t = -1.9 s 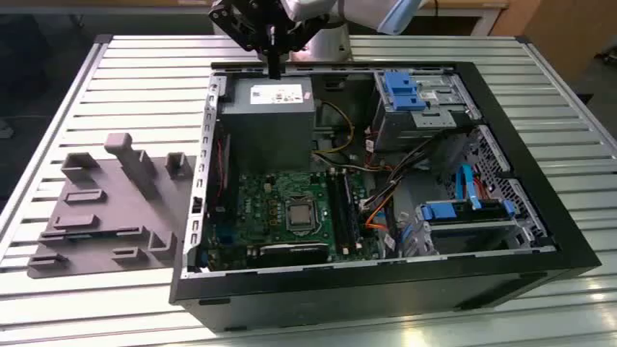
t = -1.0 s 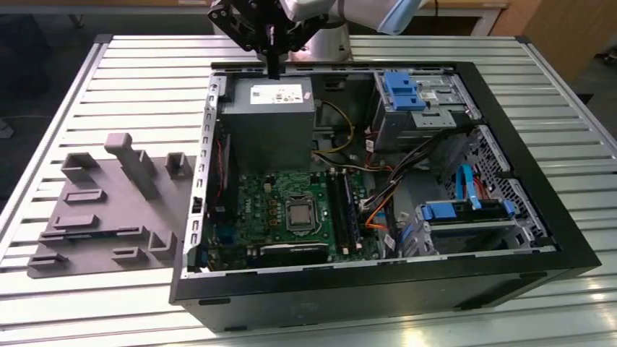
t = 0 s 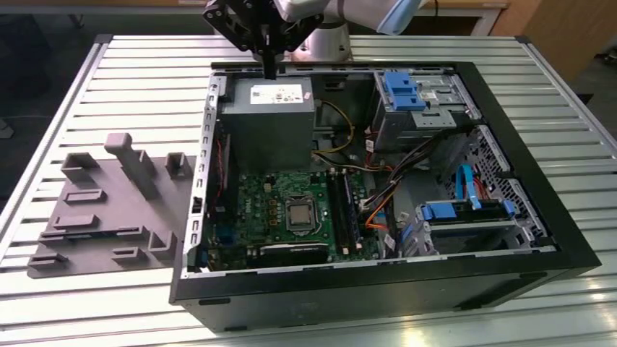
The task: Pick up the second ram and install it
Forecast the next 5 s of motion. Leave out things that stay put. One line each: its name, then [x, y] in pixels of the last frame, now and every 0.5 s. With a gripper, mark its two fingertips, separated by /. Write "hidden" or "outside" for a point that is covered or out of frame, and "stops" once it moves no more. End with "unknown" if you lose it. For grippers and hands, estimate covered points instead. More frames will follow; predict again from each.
gripper: [271, 77]/[270, 77] [269, 77]/[269, 77] [268, 77]/[267, 77] [267, 77]/[266, 77] [266, 77]/[265, 77] [265, 77]/[264, 77] [263, 77]/[263, 77] [261, 77]/[261, 77] [260, 77]/[259, 77] stops

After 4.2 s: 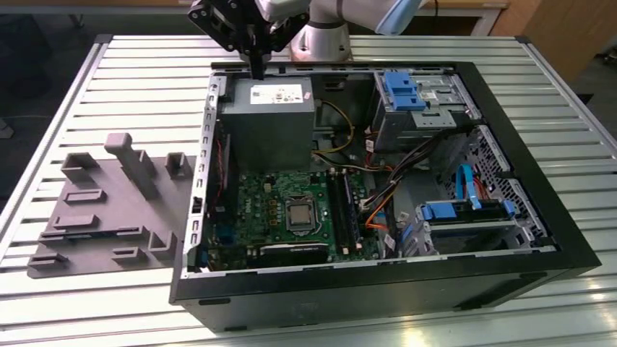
gripper: [259, 78]/[258, 78] [257, 78]/[256, 78] [255, 78]/[255, 78] [254, 78]/[253, 78] [252, 78]/[251, 78] [250, 78]/[249, 78] [247, 78]/[247, 78] [245, 78]/[245, 78] [243, 78]/[243, 78] stops

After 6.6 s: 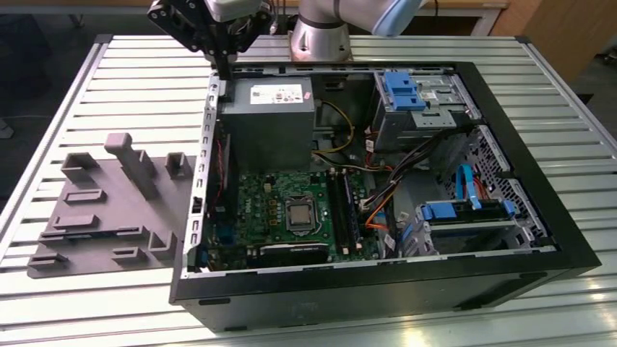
gripper: [227, 78]/[226, 78] [224, 78]/[223, 78] [221, 79]/[220, 79] [218, 79]/[218, 79] [215, 79]/[215, 79] [213, 79]/[212, 79] [210, 79]/[210, 79] [207, 79]/[207, 79] [204, 79]/[204, 79] stops

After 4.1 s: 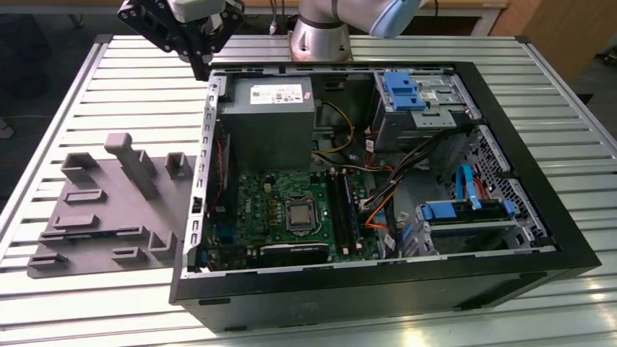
gripper: [204, 79]/[203, 79] [201, 79]/[201, 79] [199, 79]/[199, 79] [196, 79]/[195, 79] [192, 79]/[192, 79] [188, 79]/[187, 79] [184, 79]/[183, 79] [180, 80]/[179, 80] [177, 80]/[176, 80] [174, 80]/[173, 80] [172, 80]/[171, 80]

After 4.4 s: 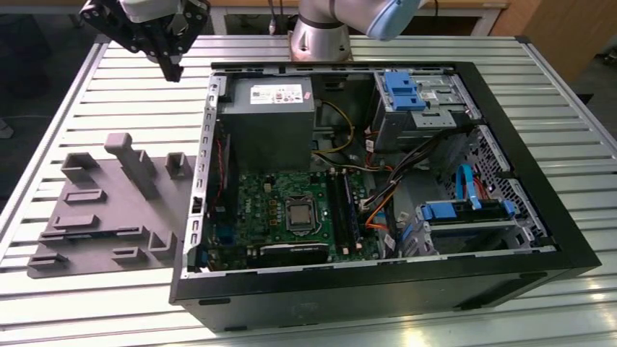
gripper: [174, 80]/[174, 80] [172, 80]/[172, 80] [170, 81]/[169, 81] [167, 81]/[166, 81] [164, 81]/[164, 81] [162, 81]/[161, 81] [159, 82]/[158, 82] [156, 82]/[156, 82] [154, 82]/[153, 82] [151, 82]/[151, 82] [148, 82]/[148, 82]

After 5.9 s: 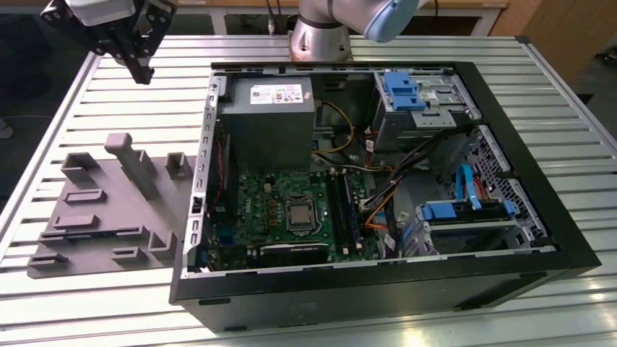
gripper: [144, 82]/[144, 82] [141, 82]/[141, 82] [139, 83]/[138, 83] [135, 83]/[135, 83] [132, 83]/[131, 83] [128, 83]/[128, 83] [125, 83]/[124, 83] [121, 83]/[120, 83] [117, 83]/[117, 83] [113, 83]/[113, 83] [109, 84]/[108, 84]

